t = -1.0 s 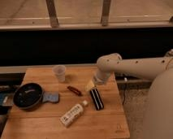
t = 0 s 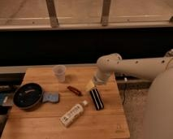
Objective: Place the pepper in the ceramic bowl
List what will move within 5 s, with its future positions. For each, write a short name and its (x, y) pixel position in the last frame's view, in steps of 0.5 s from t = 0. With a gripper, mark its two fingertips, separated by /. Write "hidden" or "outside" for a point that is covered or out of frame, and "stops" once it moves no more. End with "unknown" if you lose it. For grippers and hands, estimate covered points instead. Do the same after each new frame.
dark red pepper: (75, 91) (75, 91) (75, 91) (75, 91) (75, 91) (75, 91) (75, 91) (74, 91) (74, 92) (72, 87) (66, 84)
robot's right gripper: (87, 91)/(101, 85) (87, 91)/(101, 85) (87, 91)/(101, 85) (82, 92)/(95, 83) (71, 95)/(82, 84) (68, 96)/(79, 85) (69, 97)/(79, 87) (73, 93)/(76, 90) (75, 92)/(76, 91) (74, 87)/(74, 86) (67, 84)/(68, 83)

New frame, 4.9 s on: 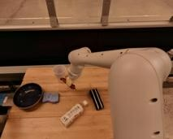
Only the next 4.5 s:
dark red pepper: (68, 84) (59, 85) (49, 87) (43, 88) (38, 89) (35, 90) (29, 94) (26, 93) (26, 91) (26, 90)
robot's right gripper: (69, 84)/(70, 83) (60, 86)/(61, 85) (51, 88)/(51, 87) (43, 90)/(43, 89) (41, 89)/(41, 88) (37, 91)/(38, 90) (32, 95)/(32, 94) (29, 93)/(29, 92) (28, 93)/(29, 89) (26, 98)/(31, 84)

